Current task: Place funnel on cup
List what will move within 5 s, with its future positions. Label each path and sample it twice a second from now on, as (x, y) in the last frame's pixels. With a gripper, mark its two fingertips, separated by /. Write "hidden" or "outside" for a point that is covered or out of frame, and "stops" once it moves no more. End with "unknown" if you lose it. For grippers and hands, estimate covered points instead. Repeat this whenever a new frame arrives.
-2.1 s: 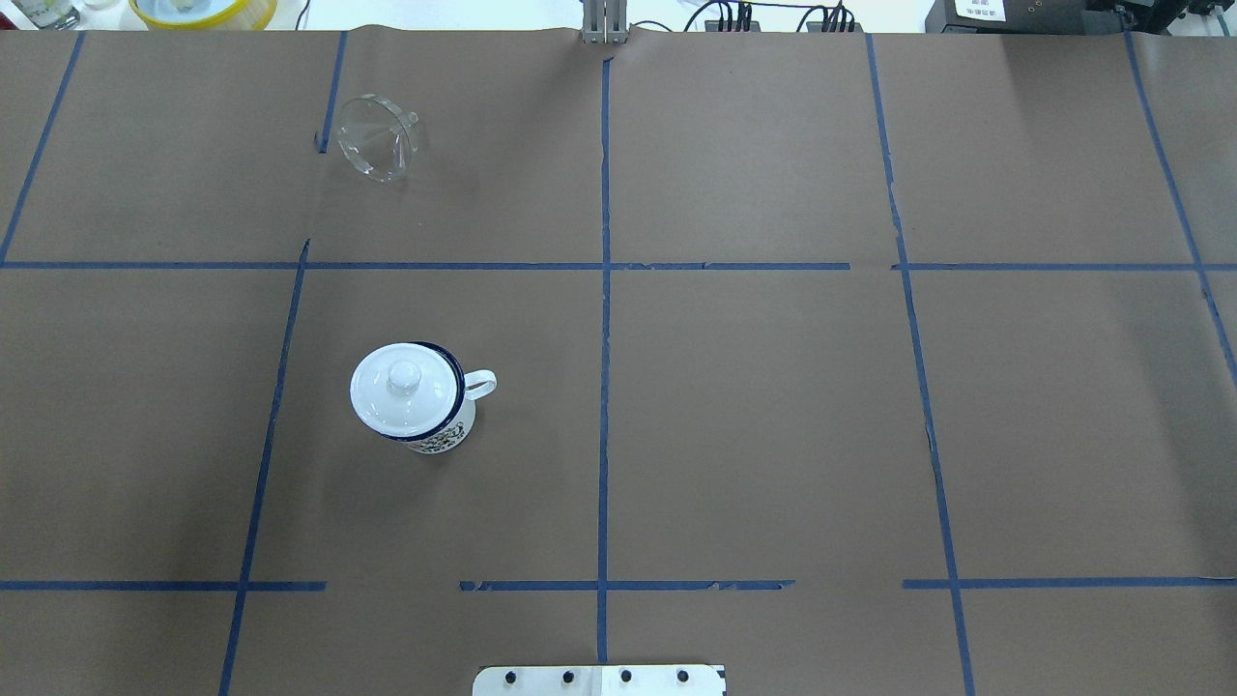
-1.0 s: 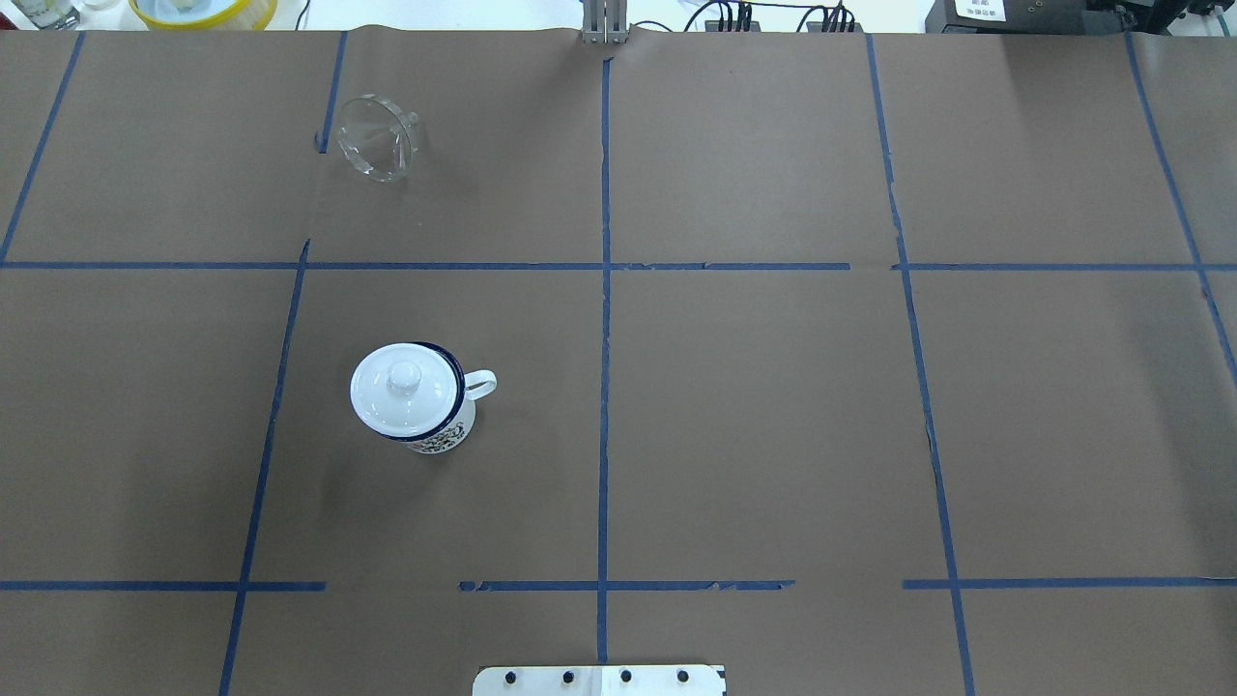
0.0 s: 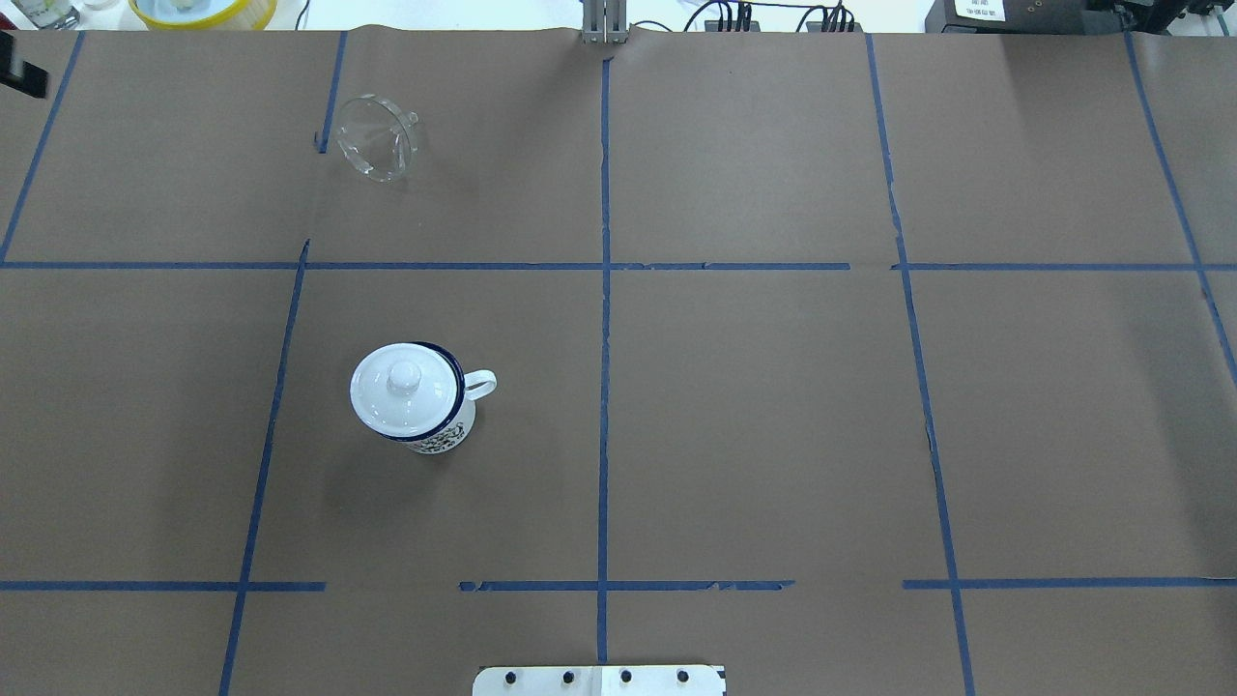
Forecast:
robot's left gripper: outside/(51, 93) (196, 227)/(293, 216) (305, 303)/(401, 288) (345, 350)/(434, 340) (355, 360)/(433, 352) (366, 359)/(441, 352) (374, 359)/(436, 353) (394, 359)/(416, 357) (375, 359)/(427, 355) (361, 361)/(440, 354) (364, 366)/(440, 360)

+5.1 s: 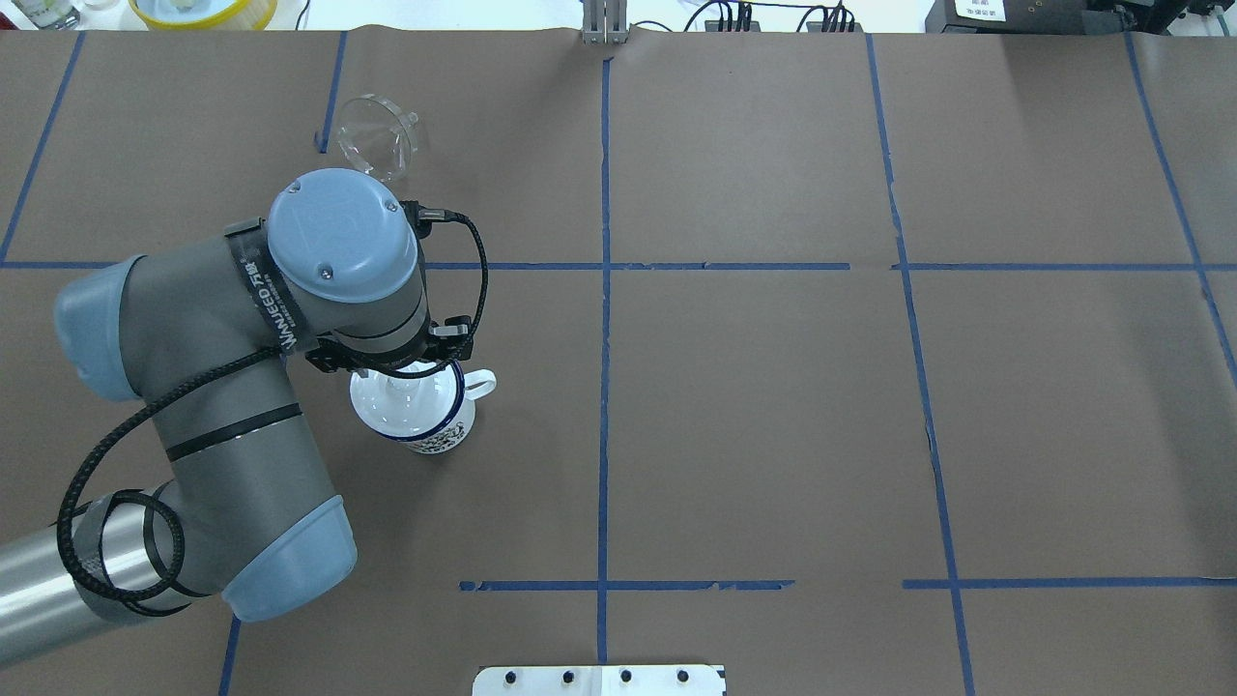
white round lid with knob: (404, 389) (404, 389) (376, 365) (345, 339) (255, 370) (260, 401) (288, 429) (300, 442) stops
robot's left gripper: (366, 367)/(440, 361) (373, 370)/(433, 365) (383, 368)/(415, 365) (325, 314)/(359, 315) (226, 346)/(257, 351) (242, 384)/(268, 387) (272, 417)/(297, 419) (283, 426)/(308, 429) (276, 415)/(325, 419) (236, 297)/(307, 291) (289, 200)/(341, 146)

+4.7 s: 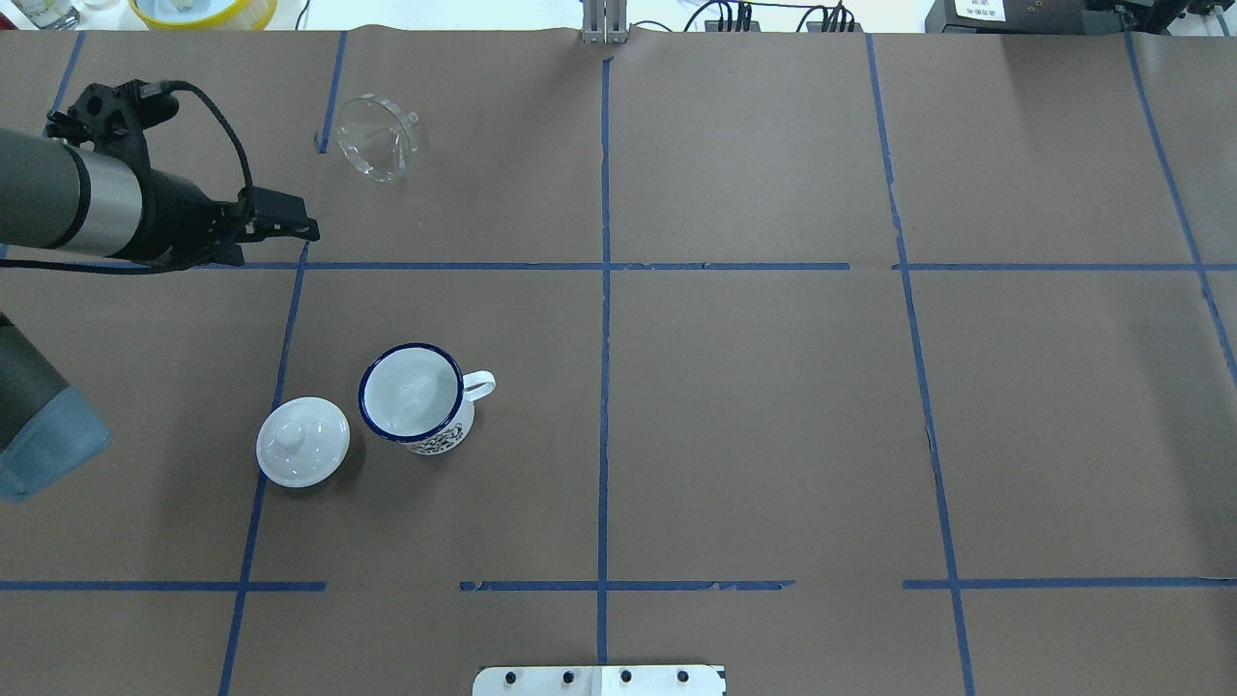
clear glass funnel: (379, 137) (379, 137) (379, 137) (379, 137) (373, 130) (367, 122) (369, 57) (377, 55) (344, 161) (348, 241) (373, 300)
robot's left gripper: (247, 253)/(316, 228) (323, 170)/(359, 104) (354, 133)/(371, 64) (365, 131)/(380, 65) (370, 124)/(379, 80) (372, 88)/(372, 85) (371, 4)/outside outside (376, 103)/(380, 99) (387, 244)/(392, 242) (435, 316)/(440, 314)

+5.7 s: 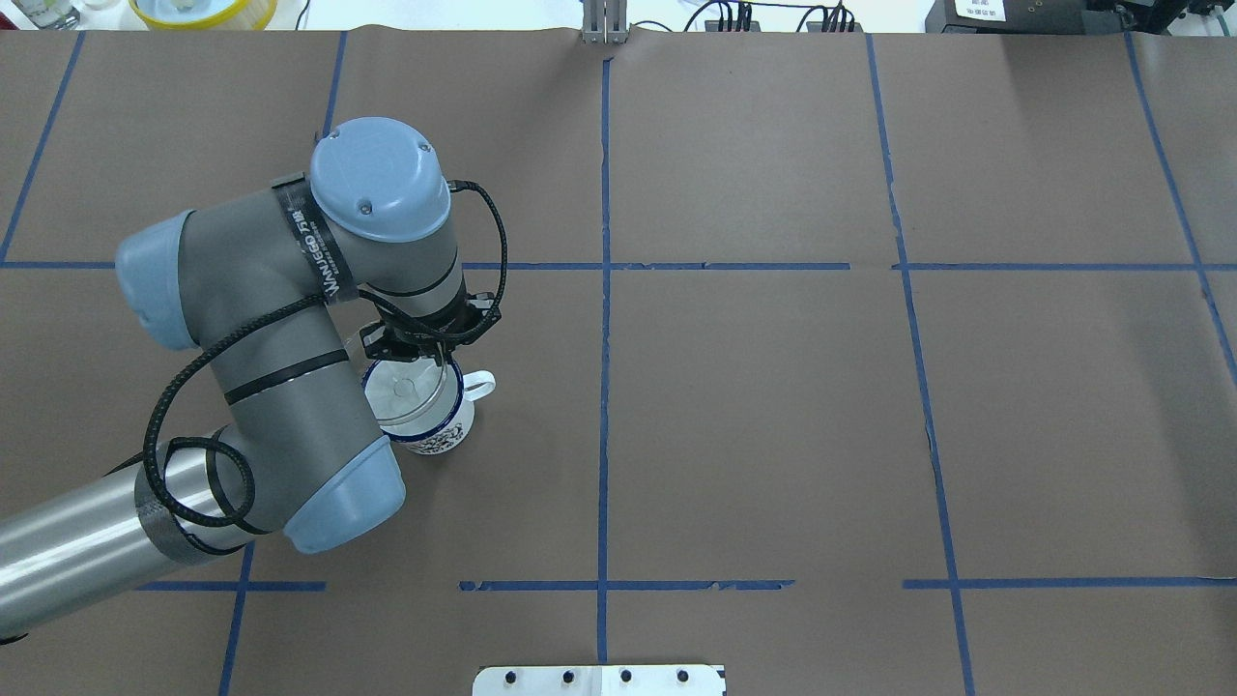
robot's left gripper: (441, 358)/(445, 357) (448, 364)/(452, 363) (447, 370)/(460, 367) (405, 360)/(472, 344) (213, 216)/(305, 218) outside outside outside outside stops

